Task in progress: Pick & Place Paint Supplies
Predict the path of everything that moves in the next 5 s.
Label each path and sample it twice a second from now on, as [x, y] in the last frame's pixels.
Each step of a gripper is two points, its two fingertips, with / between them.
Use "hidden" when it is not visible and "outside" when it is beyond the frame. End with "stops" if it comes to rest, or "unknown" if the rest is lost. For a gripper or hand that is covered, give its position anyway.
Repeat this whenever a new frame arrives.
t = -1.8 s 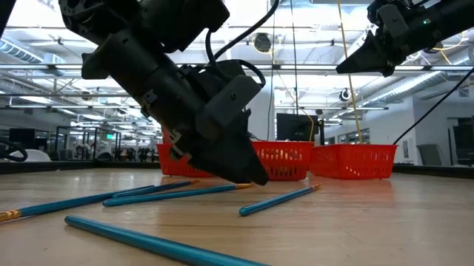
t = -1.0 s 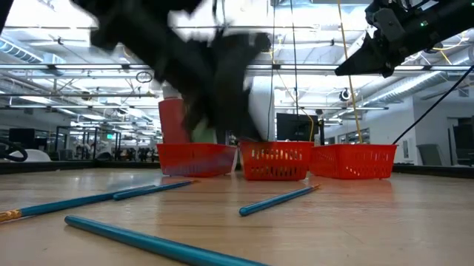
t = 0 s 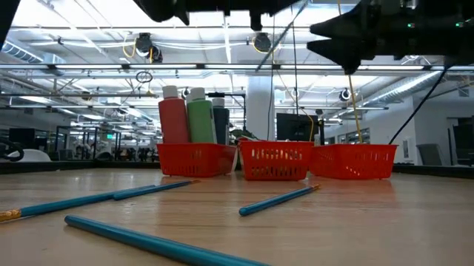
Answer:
blue paintbrush: [284, 33] [283, 41] [294, 59] [326, 94] [347, 122] [360, 146] hidden hidden hidden hidden hidden
blue paintbrush: [200, 256] [200, 256] [200, 256] [200, 256] [200, 256] [200, 256] [200, 256] [200, 256] [200, 256] [206, 256] [283, 240]
robot's left gripper: outside outside outside [277, 27]/[284, 20] [267, 70]/[277, 63] [267, 71]/[276, 64] [268, 58]/[275, 44] [216, 44]/[191, 14] [142, 175]/[14, 187] [143, 265]/outside outside
robot's right gripper: [311, 28]/[308, 44] [286, 21]/[285, 35] [280, 34]/[280, 35] [303, 58]/[303, 58] [346, 114]/[346, 114] [349, 123]/[350, 125] [328, 81]/[328, 88] [339, 9]/[327, 26] outside stops

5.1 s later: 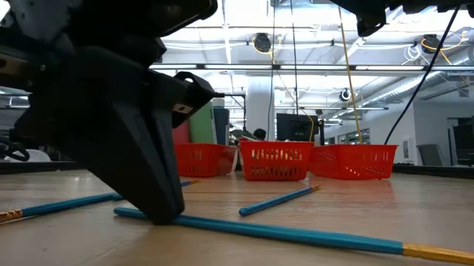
blue paintbrush: [302, 236] hidden hidden hidden hidden hidden [313, 3] [342, 31] [359, 92] [356, 126] hidden
robot's left gripper: [141, 265]/[140, 265] [166, 142]/[166, 142] outside outside outside outside outside [227, 33]/[231, 28] [236, 68]/[241, 63] stops
robot's right gripper: outside outside outside/[325, 10] outside outside outside outside outside [356, 68]/[356, 68] [342, 98]/[342, 99] [318, 91]/[321, 92]

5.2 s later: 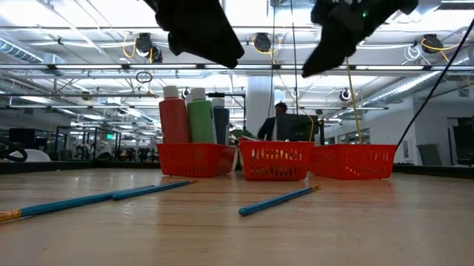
blue paintbrush: [280, 199] [280, 199] [276, 199] [266, 195] [255, 191] [255, 140] [254, 90] [254, 40] [271, 128] [286, 160] [298, 181]
robot's left gripper: [238, 67]/[243, 58] [279, 107]/[292, 97] [287, 186]/[313, 190] [263, 219]/[273, 226] [273, 224]/[273, 224] [308, 49]/[308, 49] [275, 2]/[275, 2] [277, 4]/[277, 4] [277, 10]/[277, 10] [277, 22]/[278, 20] [276, 46]/[276, 45]
robot's right gripper: [305, 72]/[306, 78] outside outside outside outside outside outside outside outside [286, 19]/[285, 20] [348, 154]/[338, 153]

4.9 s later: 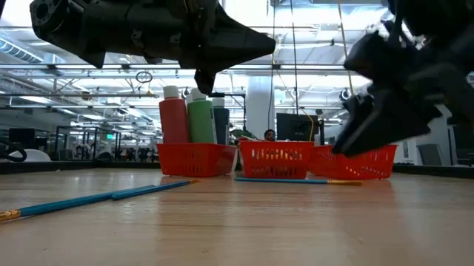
blue paintbrush: [298, 181] [298, 181] [298, 181] [298, 181] [296, 181] [308, 157] [330, 118] hidden hidden hidden hidden
robot's left gripper: [276, 46]/[276, 46] [276, 47]/[276, 44] [276, 48]/[276, 44] [276, 50]/[276, 46] [276, 50]/[276, 46] [277, 37]/[278, 32] [279, 34]/[280, 30] [279, 34]/[280, 29] outside [201, 130]/[212, 119] [197, 173]/[206, 174]
robot's right gripper: [338, 140]/[329, 140] [357, 174]/[351, 172] [364, 180]/[360, 180] [359, 182]/[355, 182] [364, 190]/[364, 190] [352, 140]/[352, 140] [356, 109]/[356, 109] [366, 141]/[367, 141] [336, 84]/[338, 92] [340, 29]/[336, 45] [339, 34]/[336, 48]

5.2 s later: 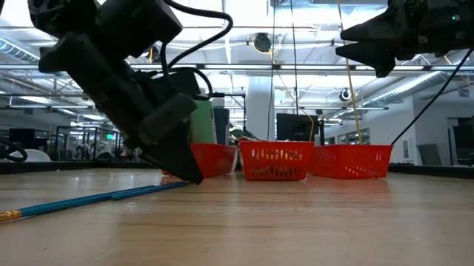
blue paintbrush: [156, 189] [177, 168] [197, 147] [212, 121] [223, 91] [233, 61] [236, 55] [237, 58] [276, 74] [315, 92] [325, 105]
robot's left gripper: [195, 183]/[202, 184] [198, 203]/[199, 203] [229, 183]/[229, 183] [259, 44]/[259, 44] [274, 19]/[274, 19] [274, 22]/[274, 22] [274, 21]/[274, 21] [274, 21]/[274, 21] [269, 12]/outside [244, 57]/[247, 40] [239, 68]/[242, 53]
robot's right gripper: [339, 34]/[336, 48] [339, 33]/[336, 47] [339, 33]/[336, 47] [339, 29]/[336, 45] [336, 12]/[330, 28] [290, 11]/[286, 28] [277, 16]/[276, 27] [276, 22]/[276, 22] [278, 21]/[278, 21] [327, 59]/[327, 59] [340, 65]/[340, 65]

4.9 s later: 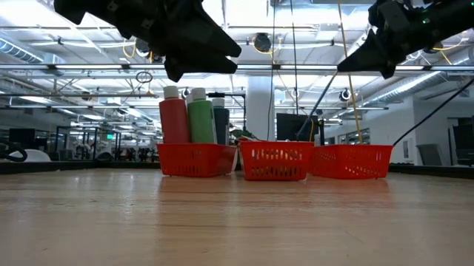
blue paintbrush: [318, 103] [355, 109] [347, 127] hidden hidden hidden hidden hidden hidden hidden hidden
robot's left gripper: [239, 69]/[242, 53] [239, 69]/[242, 53] [239, 69]/[243, 53] [236, 73]/[239, 57] outside outside outside outside outside [110, 124]/[110, 124] [265, 15]/[265, 15]
robot's right gripper: [339, 67]/[339, 67] [354, 70]/[354, 70] [350, 93]/[350, 94] [323, 75]/[328, 77] [321, 65]/[324, 71] [318, 59]/[321, 66] [318, 59]/[321, 66] [319, 57]/[321, 64] [319, 57]/[321, 64] [314, 29]/[311, 42] [315, 1]/[305, 21]

